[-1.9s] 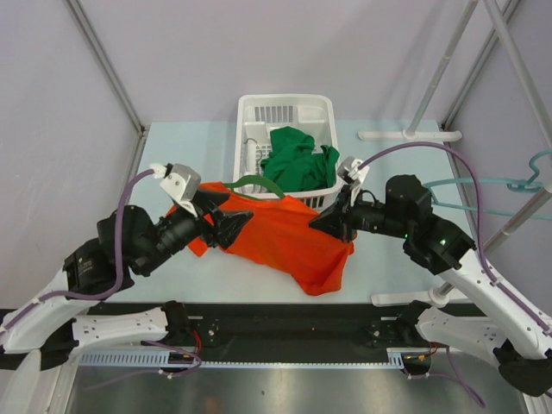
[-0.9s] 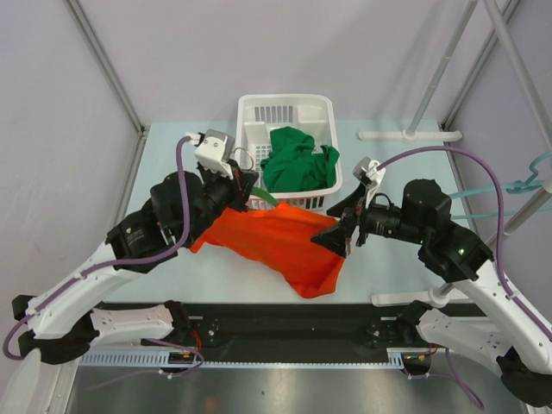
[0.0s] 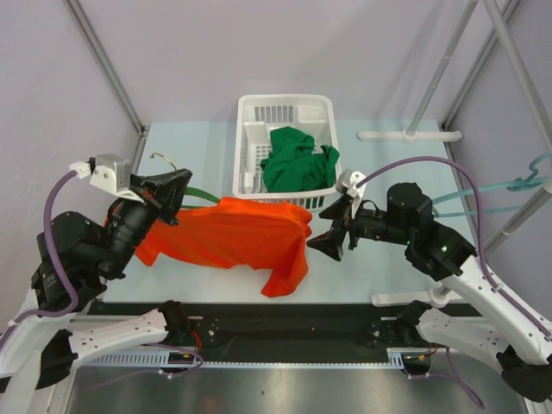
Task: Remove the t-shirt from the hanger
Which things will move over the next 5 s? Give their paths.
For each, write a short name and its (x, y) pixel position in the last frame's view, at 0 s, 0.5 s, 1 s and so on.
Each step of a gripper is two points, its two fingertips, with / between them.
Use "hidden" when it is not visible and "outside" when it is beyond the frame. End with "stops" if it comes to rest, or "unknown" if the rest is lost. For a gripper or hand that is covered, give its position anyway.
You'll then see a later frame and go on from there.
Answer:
orange t-shirt: (223, 235) (221, 240) (243, 231) (222, 235) (214, 242) (212, 244) (218, 244) (236, 240) (249, 242) (261, 247) (273, 254)
green hanger: (185, 204) (179, 206) (164, 203) (154, 207) (165, 207) (171, 207) (175, 209) (185, 214) (173, 214) (176, 212) (174, 209)
robot's left gripper: (189, 170)/(189, 170) (185, 175)/(185, 175) (153, 172)/(153, 172) (151, 174)/(151, 174) (153, 173)/(153, 173) (167, 174)/(168, 174) (171, 178)/(172, 178) (183, 186)/(183, 186) (165, 187)/(165, 187) (132, 186)/(132, 186) (178, 167)/(179, 167)
robot's right gripper: (307, 243)/(318, 216) (305, 222)/(305, 222) (357, 202)/(357, 202) (370, 199)/(370, 199) (299, 228)/(318, 198) (283, 234)/(288, 208) (283, 217)/(283, 217) (329, 190)/(329, 190) (340, 204)/(340, 204) (348, 207)/(348, 207) (327, 203)/(327, 203)

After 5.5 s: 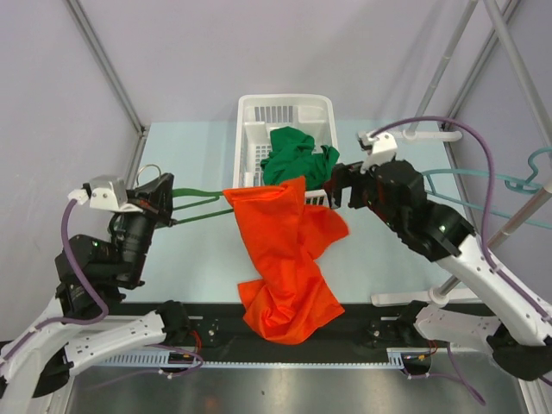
orange t-shirt: (285, 260) (279, 262) (277, 257) (291, 261) (294, 270) stops
green hanger: (172, 207) (177, 201) (171, 205) (159, 212) (196, 212) (214, 227) (219, 231) (239, 199) (342, 69) (421, 44) (419, 57)
robot's left gripper: (170, 173)/(170, 173) (183, 165)/(183, 165) (172, 169)/(173, 169) (141, 177)/(142, 177) (197, 176)/(198, 176) (221, 190)/(222, 190) (227, 197)/(227, 197) (166, 189)/(194, 203) (151, 205)/(176, 212) (166, 205)/(192, 213) (170, 205)/(197, 214)
robot's right gripper: (327, 184)/(359, 176) (295, 224)/(313, 200) (314, 193)/(314, 193) (352, 187)/(352, 187) (307, 223)/(330, 201) (293, 227)/(311, 201) (288, 244)/(291, 231) (293, 223)/(293, 223) (335, 115)/(335, 115) (381, 89)/(381, 89) (392, 95)/(392, 95)

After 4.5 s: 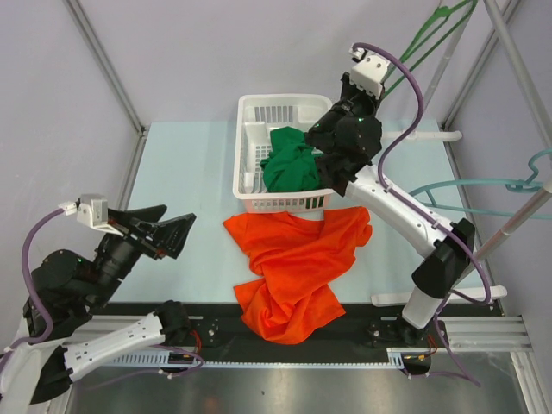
green hanger: (429, 43) (416, 58) (394, 79) (383, 90) (391, 82) (428, 91) (462, 97) (468, 98) (485, 107) (481, 117) (475, 117)
robot's left gripper: (166, 205)/(193, 213) (171, 205)/(198, 214) (185, 206)/(212, 216) (189, 206)/(216, 217) (190, 205)/(216, 216) (198, 204)/(225, 215) (202, 203)/(229, 214) (202, 203)/(229, 214) (202, 203)/(230, 215) (205, 206)/(232, 217) (200, 207)/(227, 218)
robot's right gripper: (383, 90)/(383, 90) (393, 95)/(393, 95) (344, 142)/(344, 142) (364, 154)/(364, 154) (356, 144)/(356, 144) (399, 127)/(399, 127) (426, 125)/(426, 125) (413, 126)/(421, 136) (396, 127)/(427, 154) (348, 141)/(391, 146) (284, 252)/(302, 224)

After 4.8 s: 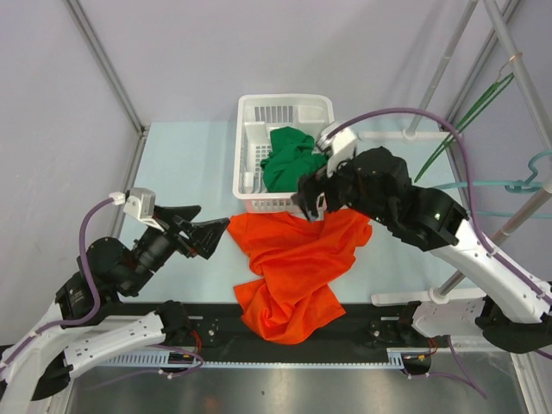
orange t-shirt: (294, 270) (294, 270) (294, 270) (285, 249) (264, 204) (277, 164) (288, 135) (275, 125) (282, 140) (289, 152) (291, 153)
robot's left gripper: (201, 207)/(228, 218) (194, 209)/(221, 220) (191, 210)/(218, 221) (198, 219)/(226, 228) (199, 224)/(226, 232) (203, 225)/(229, 233) (204, 226)/(229, 234) (205, 226)/(230, 234) (208, 226)/(233, 234) (213, 228)/(239, 237) (219, 233)/(244, 241)
robot's right gripper: (294, 195)/(323, 172) (290, 283)/(304, 257) (280, 291)/(289, 263) (285, 259)/(285, 259) (278, 160)/(278, 160) (287, 99)/(287, 99) (275, 91)/(275, 91) (268, 92)/(268, 92) (319, 116)/(319, 116) (262, 147)/(278, 144) (269, 172)/(300, 162)

